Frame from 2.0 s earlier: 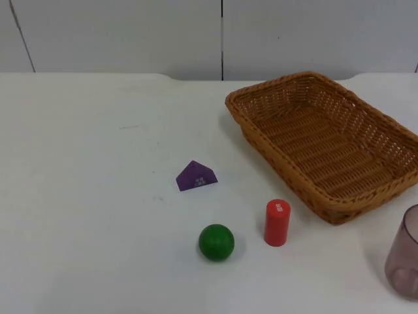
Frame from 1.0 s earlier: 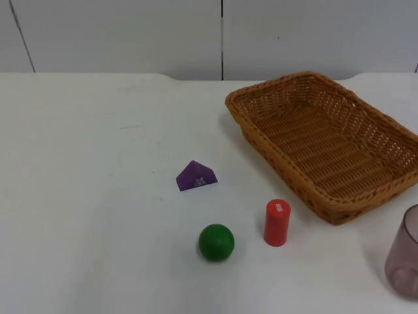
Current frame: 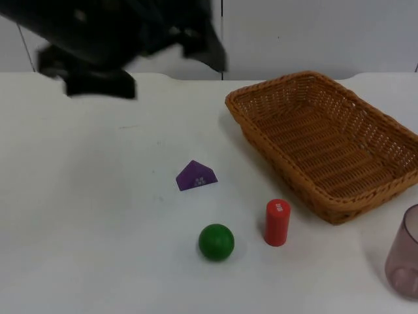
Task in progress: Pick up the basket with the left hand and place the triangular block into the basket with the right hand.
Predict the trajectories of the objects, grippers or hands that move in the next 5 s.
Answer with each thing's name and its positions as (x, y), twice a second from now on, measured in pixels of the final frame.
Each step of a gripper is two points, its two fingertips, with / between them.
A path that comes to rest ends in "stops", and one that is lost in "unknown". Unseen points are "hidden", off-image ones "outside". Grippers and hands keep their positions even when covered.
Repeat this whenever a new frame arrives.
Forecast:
brown wicker basket: (329, 145) (329, 145) (329, 145) (329, 145) (329, 145) (329, 145) (335, 135) (327, 116) (261, 57) (200, 53) (140, 86)
robot's left gripper: (147, 94)/(218, 68) (219, 123)/(277, 92) (240, 157)/(295, 134) (258, 165)/(309, 140) (261, 177)/(308, 151) (285, 182)/(312, 168) (296, 175)/(303, 171) (281, 116)/(290, 113) (190, 50)/(199, 47) (103, 34)/(112, 31) outside

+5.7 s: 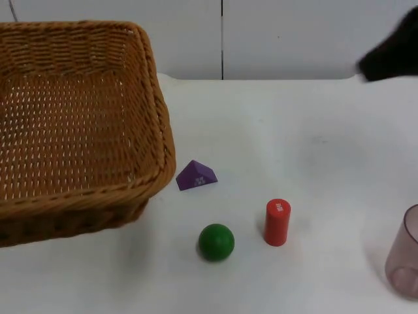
brown wicker basket: (57, 131) (67, 123) (74, 117) (77, 115) (77, 114) (94, 126) (115, 140) (136, 154) (167, 162) (199, 169) (206, 168)
purple triangular block: (196, 176) (196, 176) (196, 176) (196, 176) (196, 176) hidden hidden hidden hidden (229, 121) (231, 133)
robot's left gripper: outside outside outside outside outside outside outside/(2, 145) (38, 172)/(48, 167) (127, 189)/(136, 185) stops
robot's right gripper: (366, 67)/(401, 34) (240, 117)/(255, 81) (202, 167)/(212, 132) (191, 187)/(198, 151) (197, 198)/(201, 166) (195, 165)/(201, 154) (250, 89)/(264, 84) outside outside (221, 103)/(242, 96) (223, 127)/(243, 117)

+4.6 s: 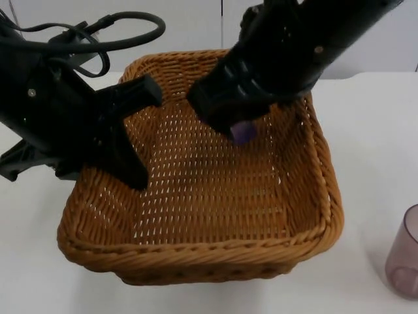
brown wicker basket: (206, 170) (206, 168) (207, 170) (207, 169) (206, 168) (205, 163) (202, 149) (231, 98) (231, 101) (206, 118) (206, 129)
purple triangular block: (229, 121) (231, 136) (229, 146) (229, 147) (229, 146) (228, 142) (223, 131) (245, 90) (242, 97) (217, 114) (219, 126)
robot's left gripper: (129, 189)/(139, 185) (129, 188)/(139, 184) (129, 188)/(138, 183) (129, 188)/(138, 184) (129, 188)/(138, 184) (129, 185)/(138, 181) (129, 171)/(138, 167) (169, 121)/(176, 117) (177, 120)/(183, 117) (158, 133)/(164, 130) (159, 151)/(165, 149)
robot's right gripper: (222, 111)/(242, 103) (223, 129)/(243, 119) (211, 134)/(251, 113) (199, 90)/(254, 65) outside outside outside outside stops

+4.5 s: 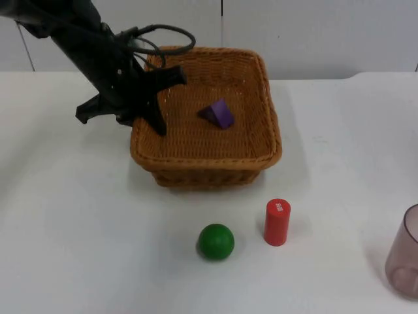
brown wicker basket: (206, 118) (206, 129) (207, 139) stops
purple triangular block: (217, 114) (219, 126) (220, 135) stops
robot's left gripper: (158, 133)/(164, 130) (159, 151)/(165, 149) (160, 155)/(166, 153) (142, 145)/(182, 130) (85, 51)/(143, 45) outside outside outside outside outside outside

